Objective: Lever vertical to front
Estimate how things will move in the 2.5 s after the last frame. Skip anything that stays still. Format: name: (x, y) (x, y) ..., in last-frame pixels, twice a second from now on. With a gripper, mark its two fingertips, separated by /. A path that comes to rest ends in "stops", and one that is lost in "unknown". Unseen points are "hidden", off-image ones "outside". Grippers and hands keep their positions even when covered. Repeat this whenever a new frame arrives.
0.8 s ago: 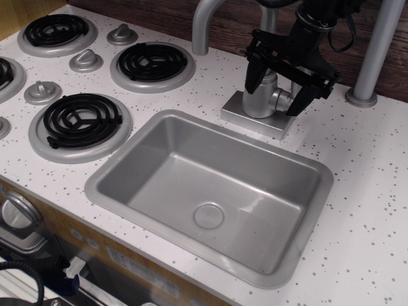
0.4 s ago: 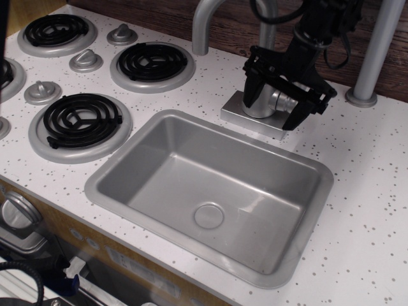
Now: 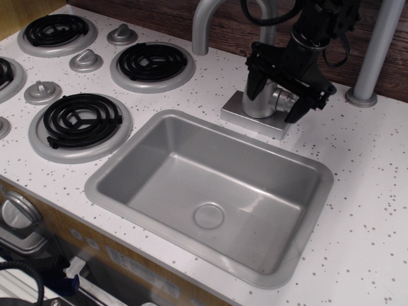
silver faucet lever: (298, 86) (298, 86) (298, 86) (298, 87) (295, 91) (288, 107)
black robot gripper: (251, 99)/(289, 122) (265, 83)/(302, 106) (276, 66)/(312, 89) (286, 71)/(310, 86) (284, 80)/(304, 91) (271, 108)/(291, 120)

